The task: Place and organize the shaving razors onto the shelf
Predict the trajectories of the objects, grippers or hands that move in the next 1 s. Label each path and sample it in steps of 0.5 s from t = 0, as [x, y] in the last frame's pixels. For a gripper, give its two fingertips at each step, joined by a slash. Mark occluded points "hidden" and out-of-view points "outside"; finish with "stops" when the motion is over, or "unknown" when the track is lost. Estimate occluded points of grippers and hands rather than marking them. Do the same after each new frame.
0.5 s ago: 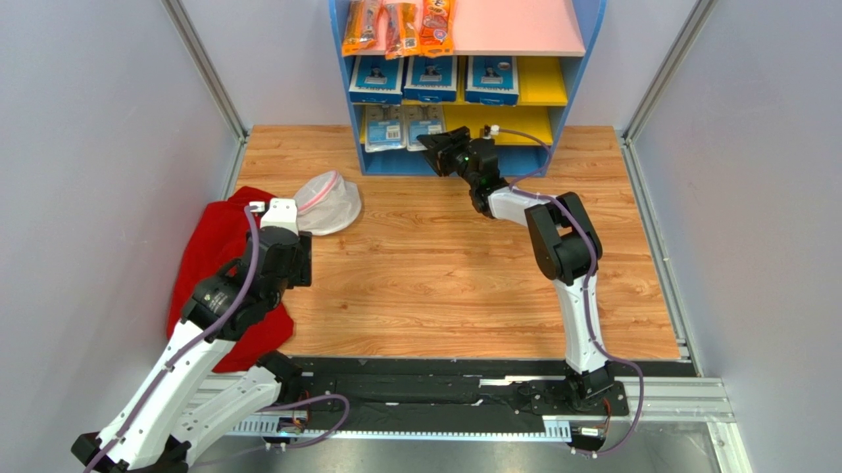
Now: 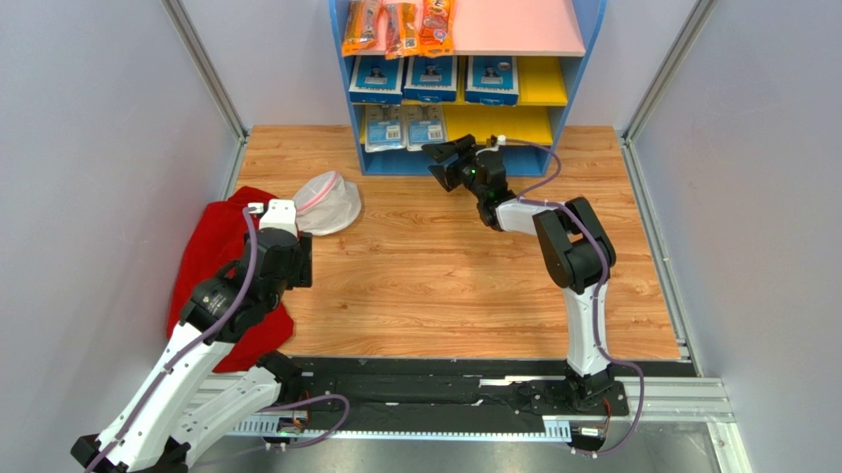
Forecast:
robot's left gripper: [272, 260]/[304, 261] [275, 259]/[315, 263] [306, 241]/[346, 249]
robot's right gripper: [425, 145]/[430, 163] [445, 192]/[454, 209] [515, 209]/[545, 222]

